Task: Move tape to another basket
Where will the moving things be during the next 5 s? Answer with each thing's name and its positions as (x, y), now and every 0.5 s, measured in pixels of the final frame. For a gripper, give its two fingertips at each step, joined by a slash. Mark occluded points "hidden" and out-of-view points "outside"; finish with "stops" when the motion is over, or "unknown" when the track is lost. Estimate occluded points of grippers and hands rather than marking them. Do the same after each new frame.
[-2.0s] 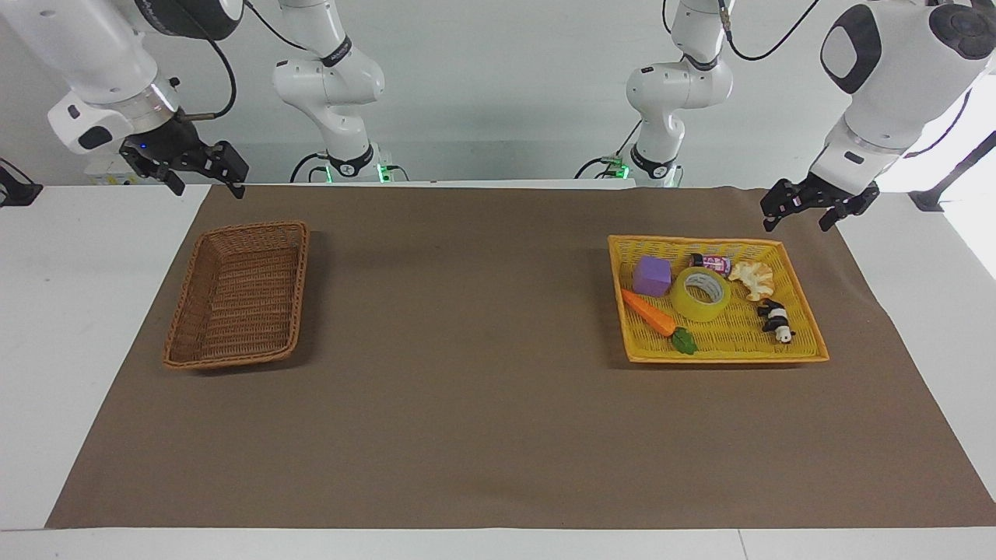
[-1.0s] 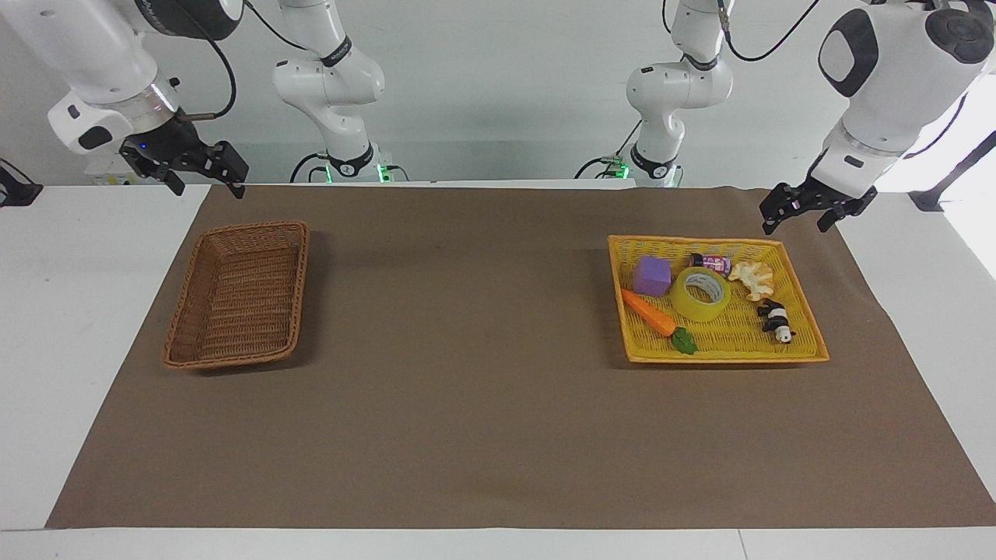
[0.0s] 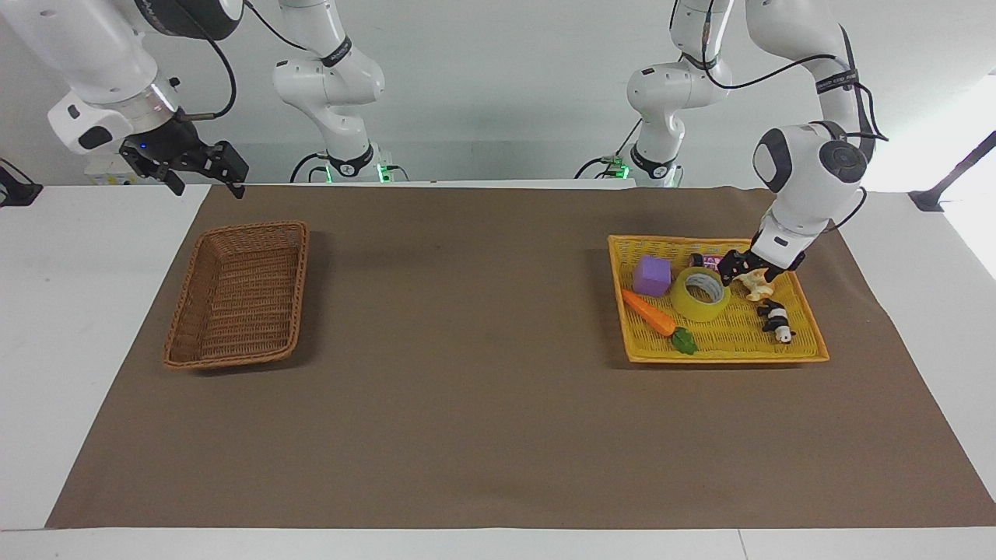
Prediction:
yellow tape roll: (700, 294) (700, 294) (700, 294) (700, 294) (698, 296) (699, 294) (665, 293) (587, 288) (568, 285) stops
robot's left gripper: (727, 283)/(767, 279) (719, 290)/(759, 287) (706, 291)/(745, 289) (700, 293)/(737, 292) (699, 300)/(726, 299) (730, 299)/(740, 299) (666, 304)/(676, 303) (585, 293)/(594, 293) stops
robot's right gripper: (183, 191)/(239, 194) (183, 191)/(239, 194) (183, 191)/(239, 194) (183, 191)/(239, 194) (183, 191)/(239, 194) (183, 191)/(239, 194) (183, 191)/(239, 194) (182, 191)/(238, 194) (244, 208)/(293, 193) (341, 228)/(369, 200) (431, 264)/(454, 236)

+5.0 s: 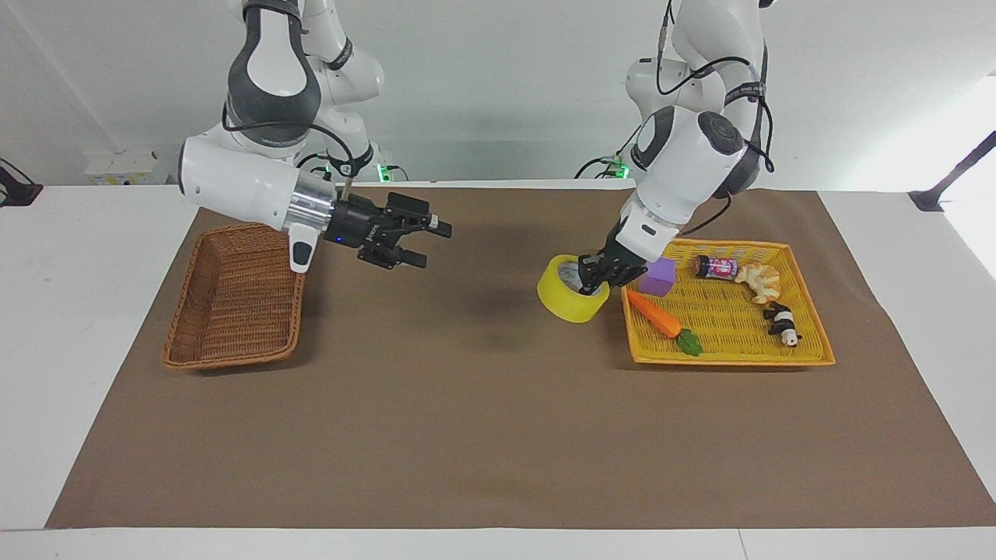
yellow tape roll: (573, 289) (569, 287) (568, 286) (564, 286) (562, 286) (562, 286) (562, 286) (552, 290) (478, 290) (340, 267) (270, 259)
robot's left gripper: (585, 298)/(594, 298) (580, 296)/(589, 296) (580, 296)/(589, 296) (576, 296)/(586, 297) (573, 296)/(583, 296) (574, 297)/(583, 297) (574, 297)/(583, 297) (575, 290)/(608, 292) (669, 260)/(714, 259) (735, 240)/(784, 243) (776, 240)/(823, 241)
robot's right gripper: (426, 261)/(449, 232) (483, 282)/(507, 256) (502, 288)/(528, 259) (523, 295)/(549, 266) (529, 292)/(555, 264) (536, 290)/(554, 271) (538, 290)/(553, 274) (537, 291)/(552, 275) (471, 299)/(481, 284) (307, 271)/(311, 259) (244, 254)/(247, 242)

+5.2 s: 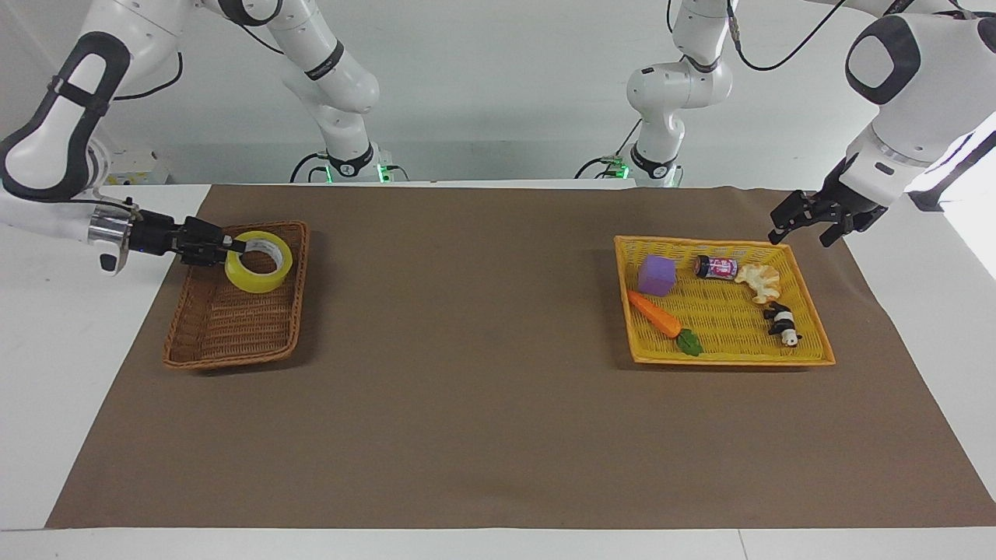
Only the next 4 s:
yellow tape roll: (258, 261) (258, 272) (253, 275) (251, 279) (248, 282) stops
robot's right gripper: (243, 261)/(246, 250) (240, 272)/(246, 260) (235, 275)/(243, 262) (227, 277)/(240, 256) (218, 279)/(234, 256) (206, 275)/(232, 247) (202, 242)/(249, 222) (192, 204)/(246, 201) (187, 210)/(243, 208)

